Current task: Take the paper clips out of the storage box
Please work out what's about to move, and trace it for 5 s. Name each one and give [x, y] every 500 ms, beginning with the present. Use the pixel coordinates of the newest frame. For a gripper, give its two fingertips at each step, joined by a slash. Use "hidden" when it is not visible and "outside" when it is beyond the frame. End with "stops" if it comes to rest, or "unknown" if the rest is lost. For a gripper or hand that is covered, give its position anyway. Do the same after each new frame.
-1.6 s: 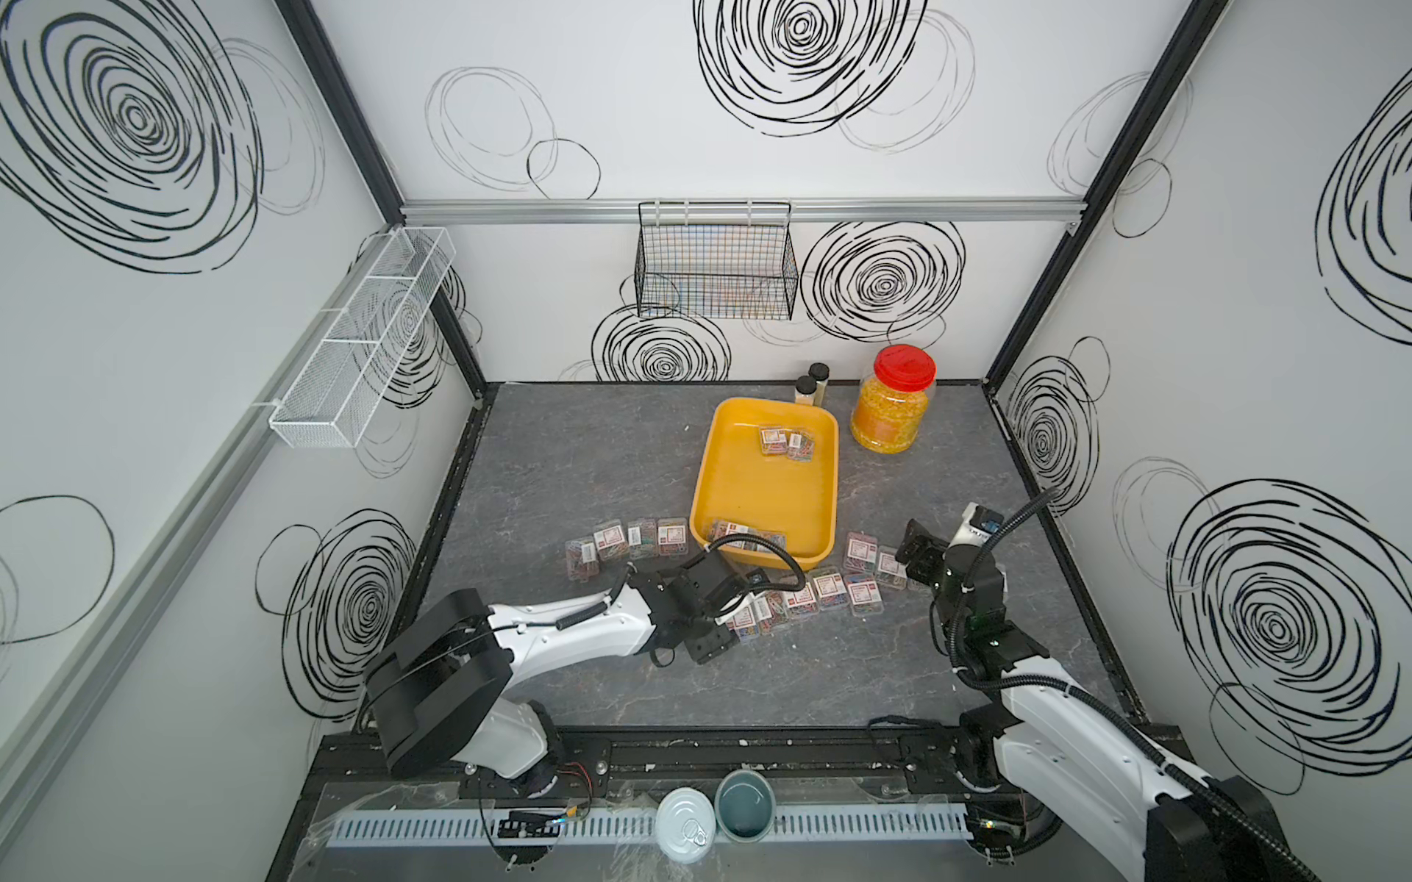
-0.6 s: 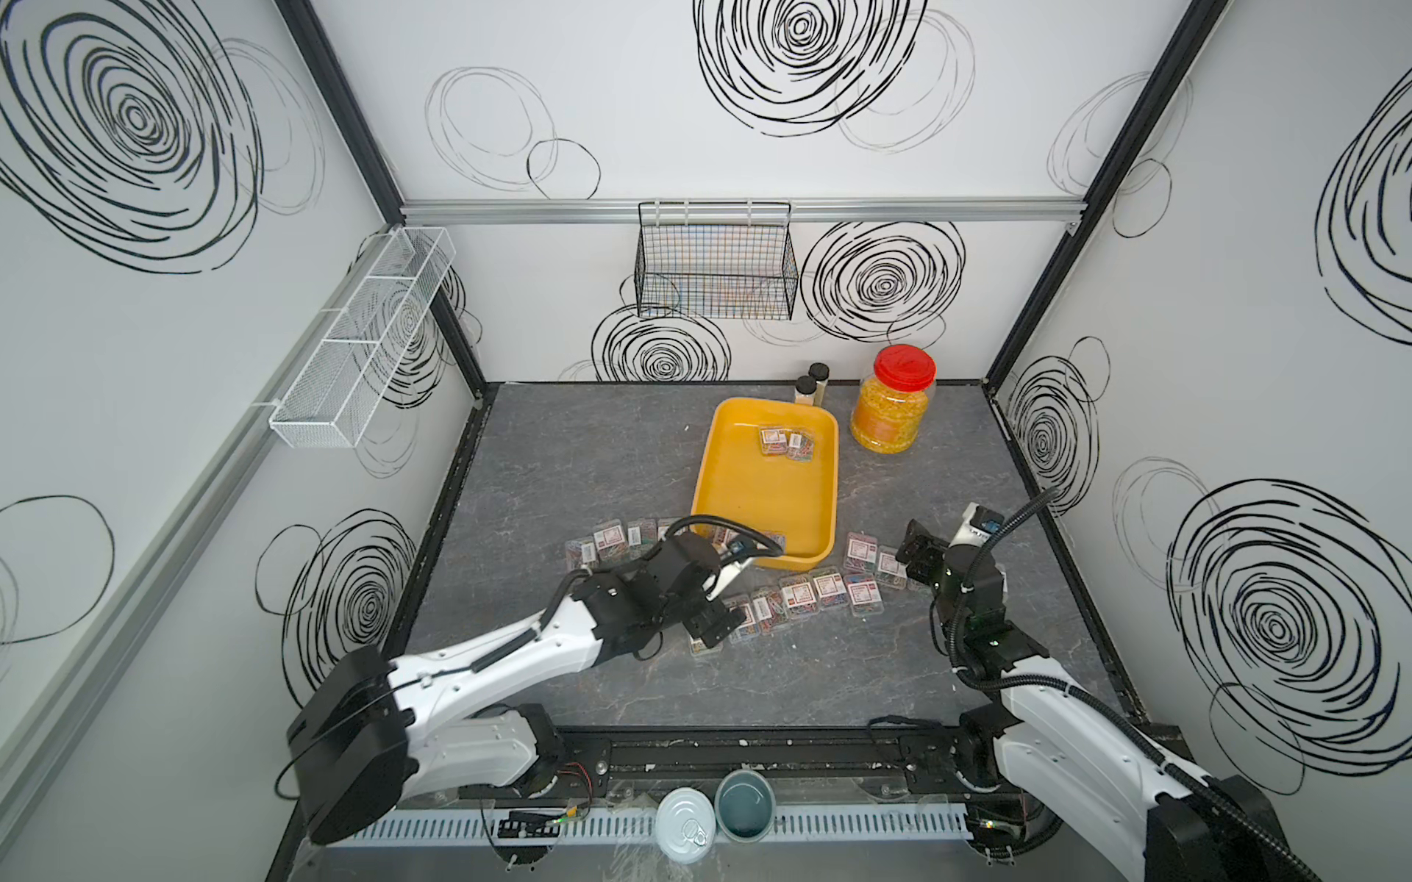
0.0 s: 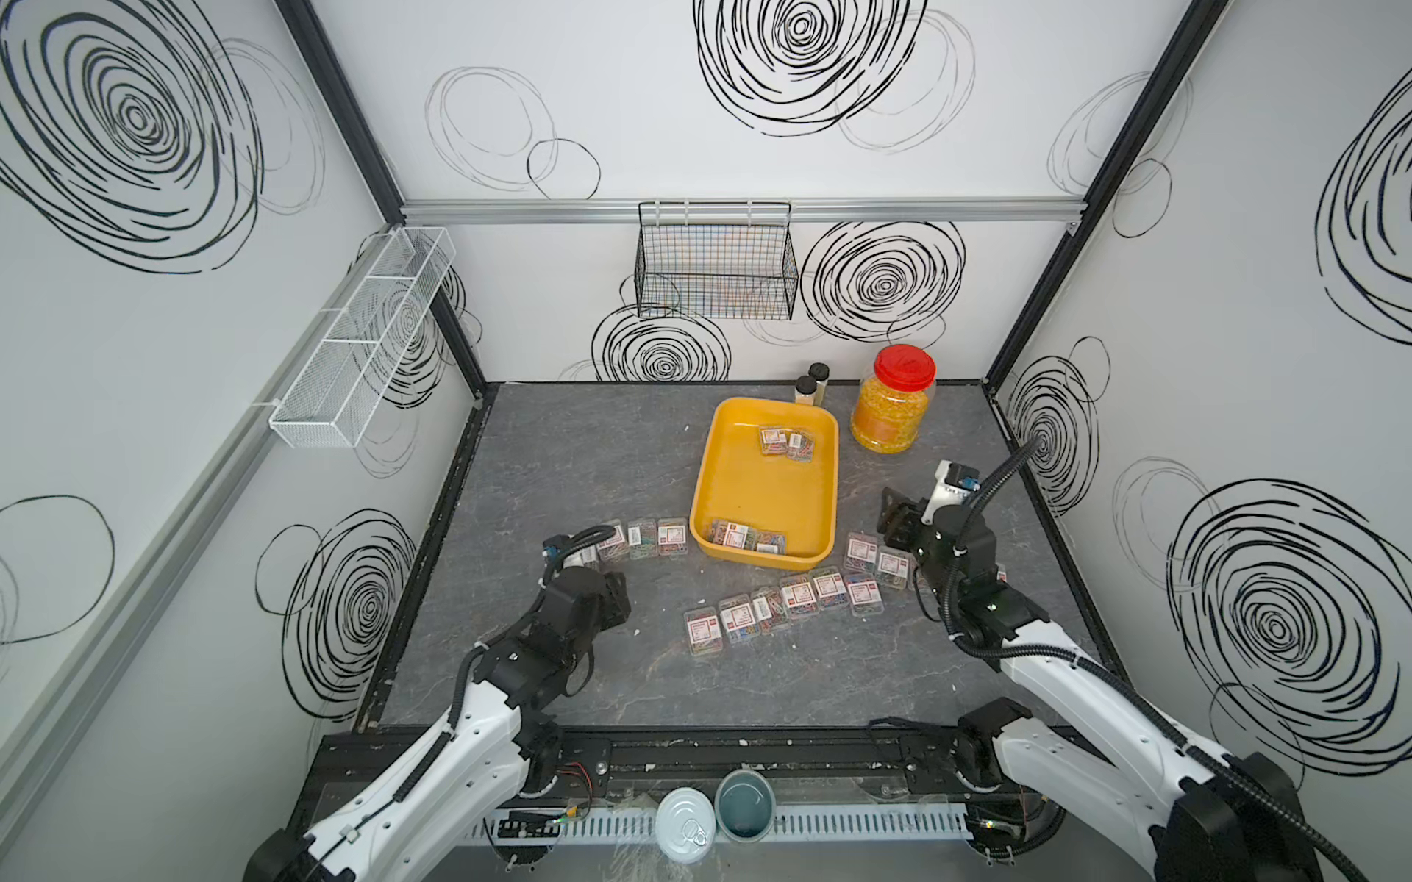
left gripper: [602, 617]/[624, 604] [641, 631]/[661, 614] [680, 644]/[697, 625] [707, 654]/[723, 632] [671, 639]/[687, 617] [620, 618]/[638, 599] [600, 613]/[620, 600] stops
right gripper: [880, 529]/[889, 498] [839, 502]/[844, 473] [798, 474]/[799, 448] [763, 451]/[761, 427] [753, 448]/[751, 423] [744, 450]/[741, 426] [741, 463]/[739, 439] [739, 467]/[736, 442] [736, 470]/[734, 446] [723, 498]/[721, 473] [696, 562]/[693, 538]

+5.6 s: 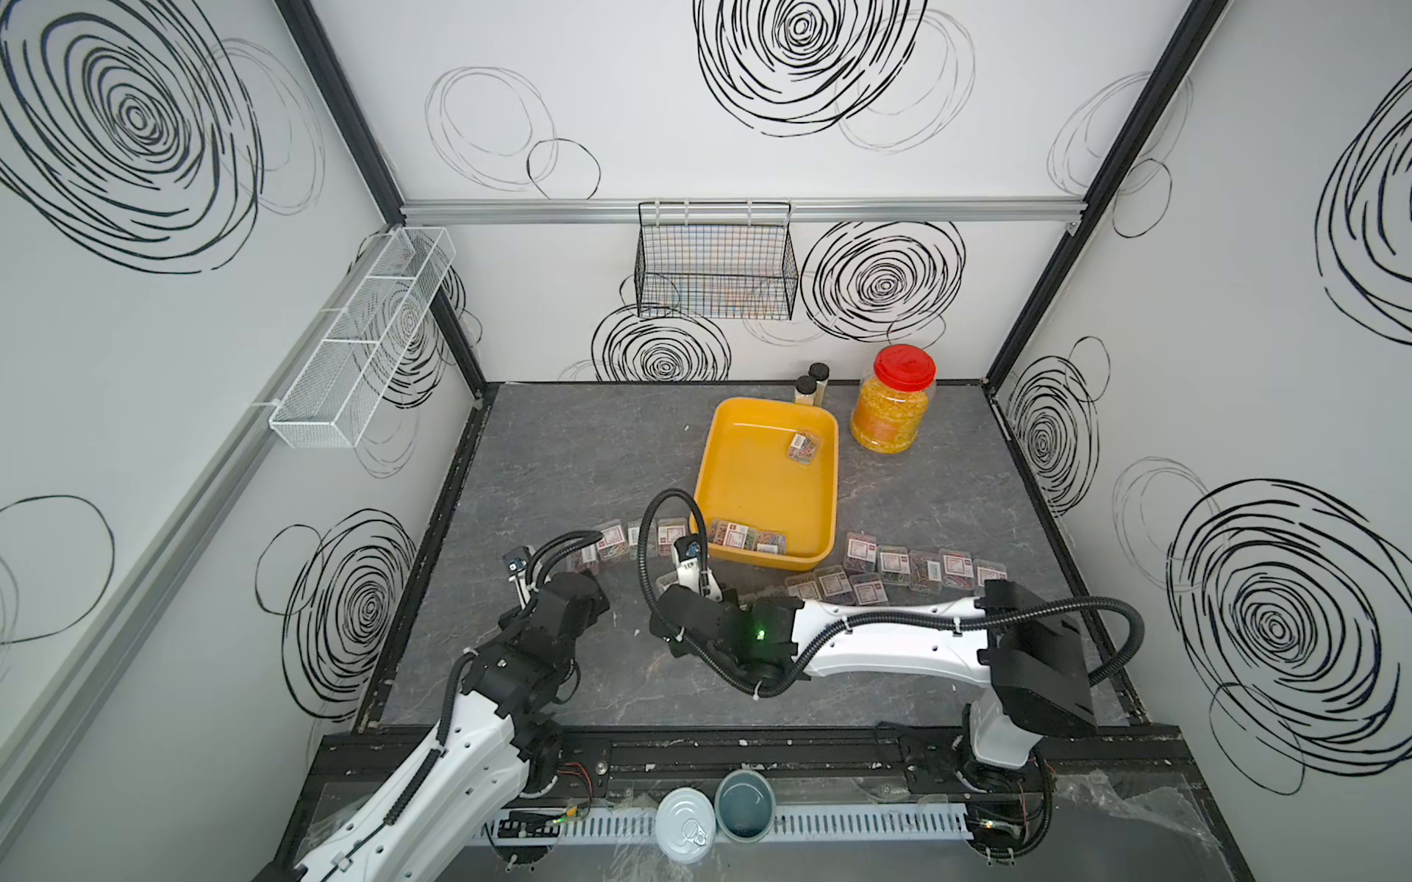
left gripper: [585, 613]/[604, 595] [582, 613]/[602, 595] [586, 616]/[606, 599] [603, 634]/[621, 614] [621, 647]/[639, 626] [640, 650]/[657, 628] [653, 650]/[669, 628] [659, 653]/[675, 631] [627, 642]/[644, 622] [568, 621]/[587, 605] [546, 615]/[566, 599]
right gripper: [662, 639]/[660, 615] [652, 649]/[650, 622] [661, 635]/[659, 606] [721, 545]/[724, 517] [759, 478]/[766, 451] [766, 456]/[772, 431] [772, 455]/[776, 431] [777, 458]/[781, 435] [756, 498]/[757, 474] [717, 564]/[713, 535] [672, 612]/[668, 582]

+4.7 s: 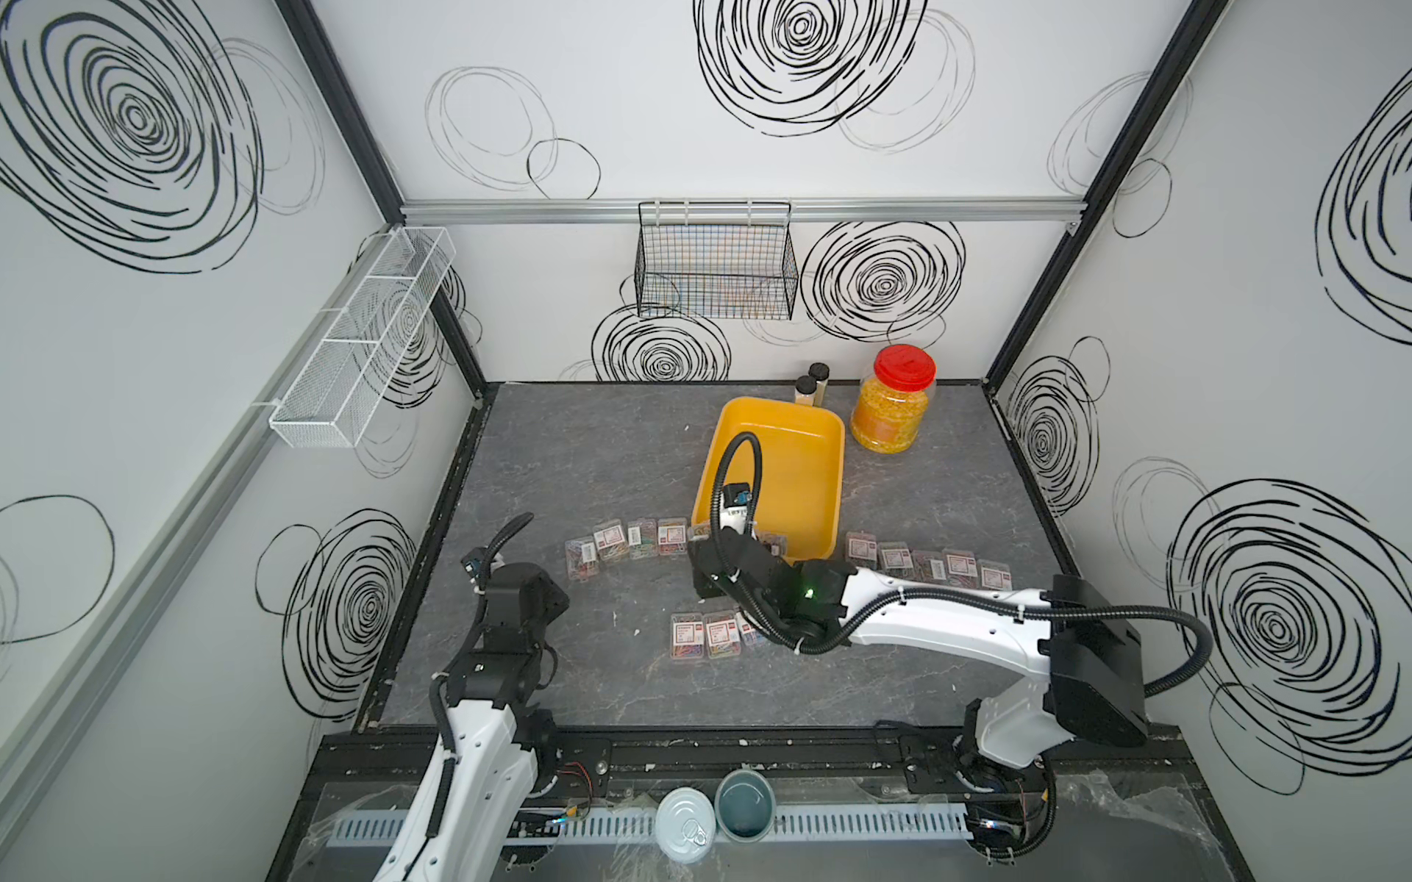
left gripper: [545, 613]/[565, 598] [546, 616]/[566, 600] [547, 617]/[567, 602] [559, 623]/[579, 607] [606, 648]/[626, 630] [615, 657]/[633, 637] [639, 659]/[655, 637] [617, 630]/[635, 611] [589, 595]/[609, 580] [581, 593]/[601, 578] [578, 595]/[598, 582]
right gripper: [702, 591]/[695, 560] [652, 625]/[649, 597] [620, 647]/[620, 619] [638, 628]/[637, 598] [727, 545]/[727, 515] [779, 527]/[788, 498] [781, 531]/[790, 502] [775, 525]/[782, 497] [768, 518]/[772, 490] [735, 532]/[733, 504] [735, 534]/[731, 506]

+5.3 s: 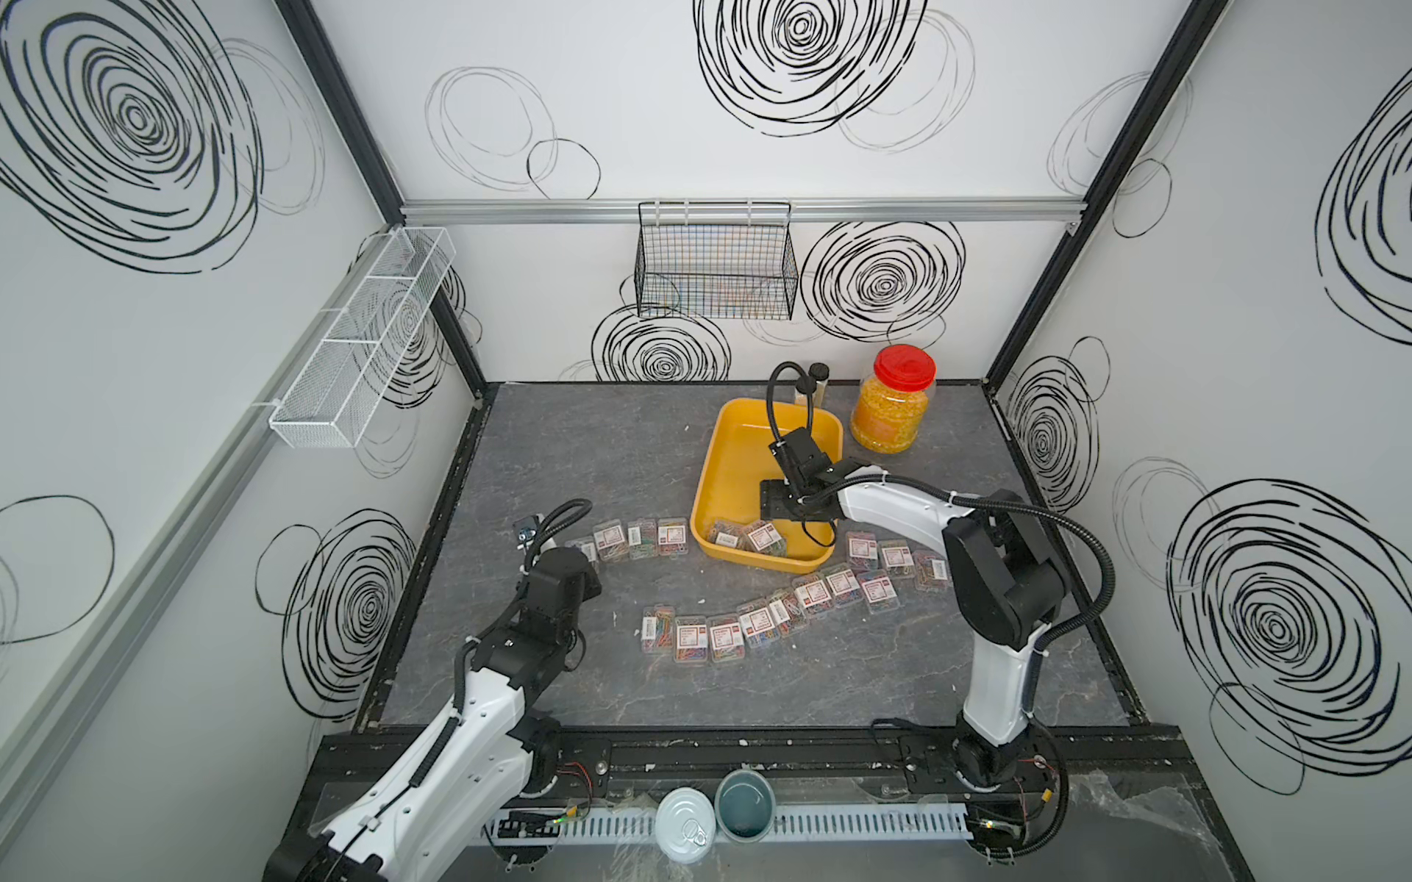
clear paper clip box: [763, 536] hidden hidden hidden hidden hidden hidden [912, 617] [913, 613] hidden hidden
right gripper: [766, 516]/[766, 487] [752, 531]/[747, 504] [739, 547]/[728, 520] [765, 532]/[757, 505] [792, 518]/[786, 490] [839, 542]/[838, 514] [890, 595]/[895, 569] [893, 601]/[900, 574] [893, 600]/[903, 572] [903, 615]/[915, 588] [900, 612]/[914, 585]

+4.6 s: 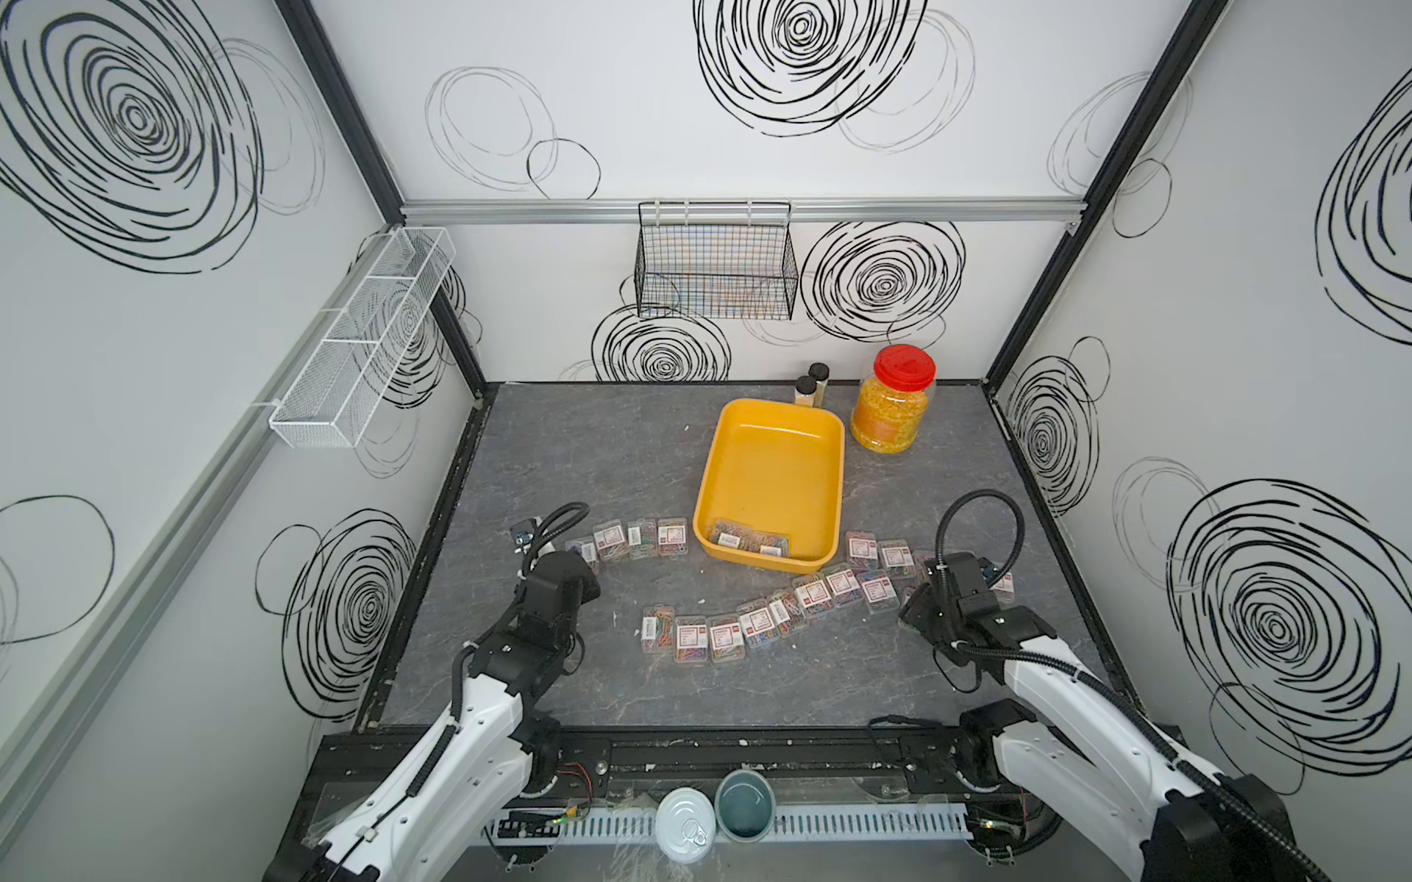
left gripper: [576, 598]/[596, 584] [576, 598]/[596, 584] [576, 598]/[596, 584] [577, 599]/[598, 586] [584, 589]/[606, 575] [594, 570]/[615, 555] [604, 551]/[624, 536] [606, 550]/[625, 536] [607, 549]/[626, 536] [602, 553]/[622, 539] [595, 558]/[615, 543]
right gripper: [905, 617]/[918, 591] [898, 611]/[913, 583] [893, 603]/[907, 575] [857, 546]/[865, 516] [813, 507]/[817, 476] [778, 504]/[780, 473] [744, 501]/[744, 470] [748, 523]/[748, 493] [752, 545]/[752, 516] [752, 578]/[761, 562] [752, 614]/[772, 614]

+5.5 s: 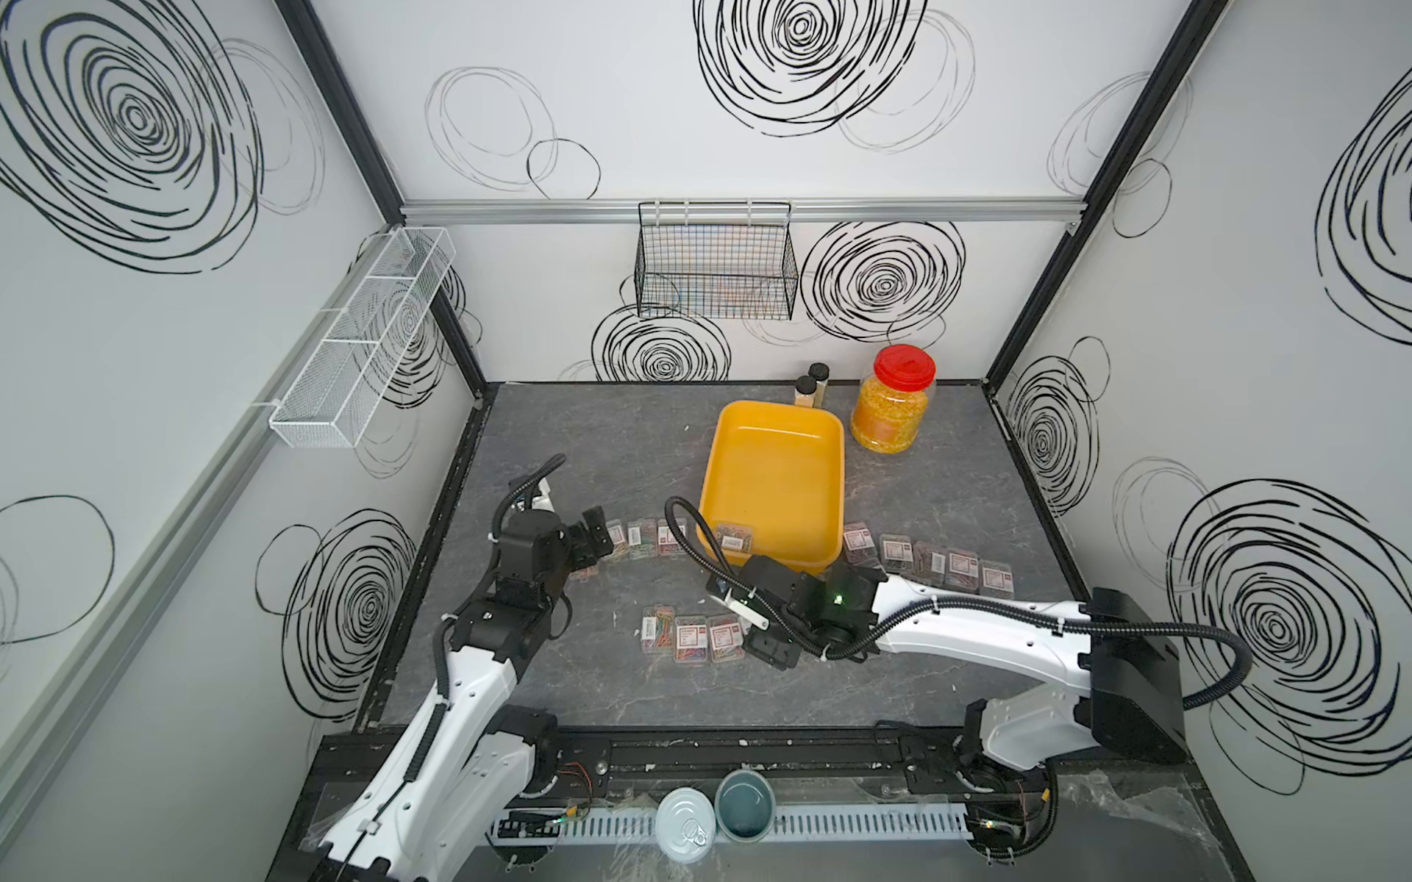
left gripper: [589, 562]/[609, 547] [589, 567]/[609, 551] [591, 567]/[611, 551] [604, 564]/[624, 551] [621, 561]/[641, 551] [591, 551]/[611, 540] stops
right gripper: [752, 650]/[783, 666] [750, 697]/[783, 701] [750, 692]/[783, 697] [750, 690]/[785, 695] [761, 527]/[763, 498] [719, 501]/[726, 470] [708, 523]/[741, 538] [708, 527]/[744, 542] [731, 550]/[765, 565] [754, 573]/[786, 588] [768, 587]/[799, 602]

